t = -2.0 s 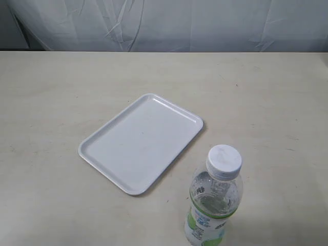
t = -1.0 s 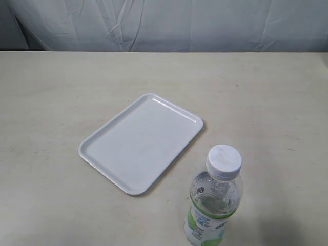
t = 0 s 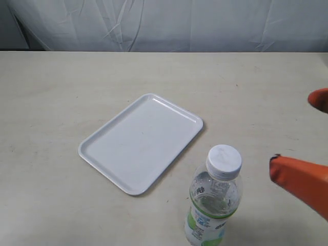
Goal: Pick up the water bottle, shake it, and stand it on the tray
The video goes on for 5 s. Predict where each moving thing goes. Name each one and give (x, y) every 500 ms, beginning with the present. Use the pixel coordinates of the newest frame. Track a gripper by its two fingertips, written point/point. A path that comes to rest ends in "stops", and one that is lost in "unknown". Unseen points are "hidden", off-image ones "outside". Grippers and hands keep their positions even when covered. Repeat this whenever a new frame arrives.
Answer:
clear water bottle with white cap: (214, 198) (214, 198) (214, 198) (213, 199) (211, 196) (208, 188) (191, 113) (146, 53) (109, 33) (116, 11) (142, 96)
robot's right gripper: (272, 166)/(316, 100) (247, 212)/(281, 145) (232, 218)/(263, 150) (220, 217)/(244, 156) (200, 221)/(222, 164) (184, 205)/(212, 161) (180, 170)/(199, 143) (121, 74)/(148, 55) (89, 51)/(121, 26) outside (81, 142)/(105, 112)

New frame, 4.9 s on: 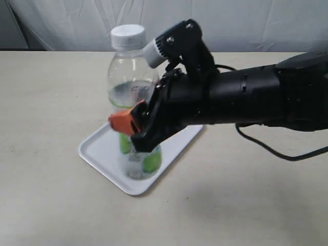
clear water bottle with white cap: (134, 101) (175, 74) (122, 84) (114, 83) (159, 70) (171, 70) (157, 80) (142, 88) (136, 101) (138, 105) (139, 106)
robot's right gripper: (105, 127)/(130, 101) (142, 91)/(172, 77) (127, 84)/(158, 71) (137, 78)/(169, 66) (151, 82)/(182, 68) (92, 117)/(120, 95) (93, 119)/(121, 98) (136, 103)/(163, 83) (121, 118)/(145, 99) (116, 119)/(141, 101) (117, 116)/(155, 89)

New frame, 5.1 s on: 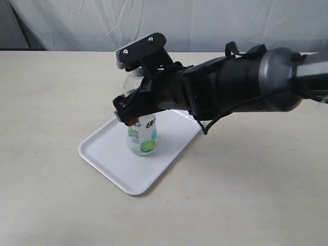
robot's right gripper: (121, 107)/(160, 81) (92, 61)/(141, 34) outside outside (302, 64)/(302, 64) outside outside outside outside stops

